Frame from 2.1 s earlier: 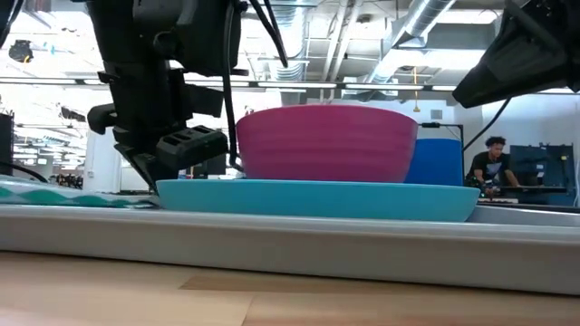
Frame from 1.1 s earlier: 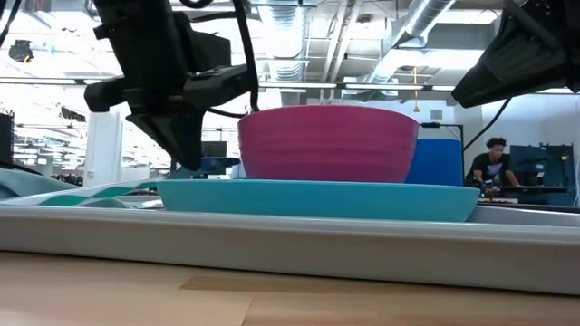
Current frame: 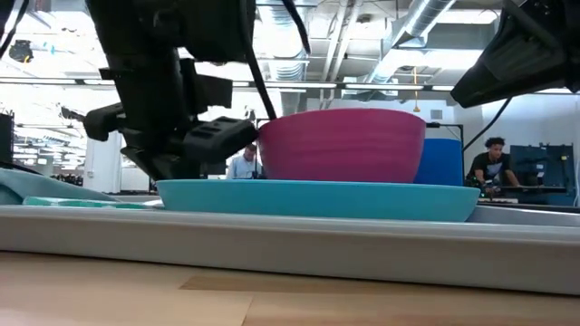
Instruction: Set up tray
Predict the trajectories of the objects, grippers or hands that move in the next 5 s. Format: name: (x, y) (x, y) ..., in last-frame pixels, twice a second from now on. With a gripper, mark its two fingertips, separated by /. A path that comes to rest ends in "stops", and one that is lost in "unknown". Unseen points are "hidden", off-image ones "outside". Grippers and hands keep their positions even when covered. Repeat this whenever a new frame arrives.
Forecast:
pink bowl: (342, 150) (327, 152) stops
robot's left gripper: (183, 199)/(189, 201) (166, 144)/(171, 147) (192, 1)/(195, 1) outside (123, 11)/(123, 7) (121, 27)/(122, 23) (117, 36)/(117, 32) (107, 64)/(106, 60) (103, 59)/(101, 56) (97, 37)/(94, 31) outside
robot's right gripper: (453, 102)/(460, 108) (456, 102)/(462, 108) (521, 83)/(521, 89) outside outside outside outside (485, 1)/(472, 14) (486, 11)/(473, 23) stops

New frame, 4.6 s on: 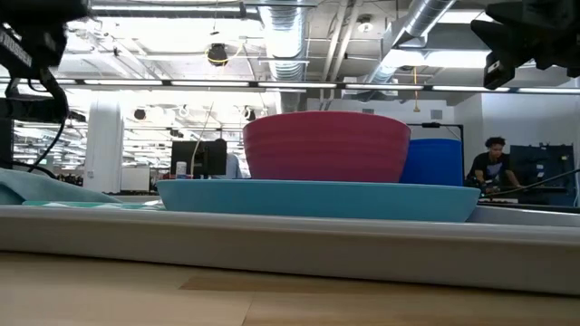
robot's left gripper: (88, 14)/(84, 7) outside outside (98, 4)/outside (112, 48)/(103, 44) (112, 56)/(104, 52) stops

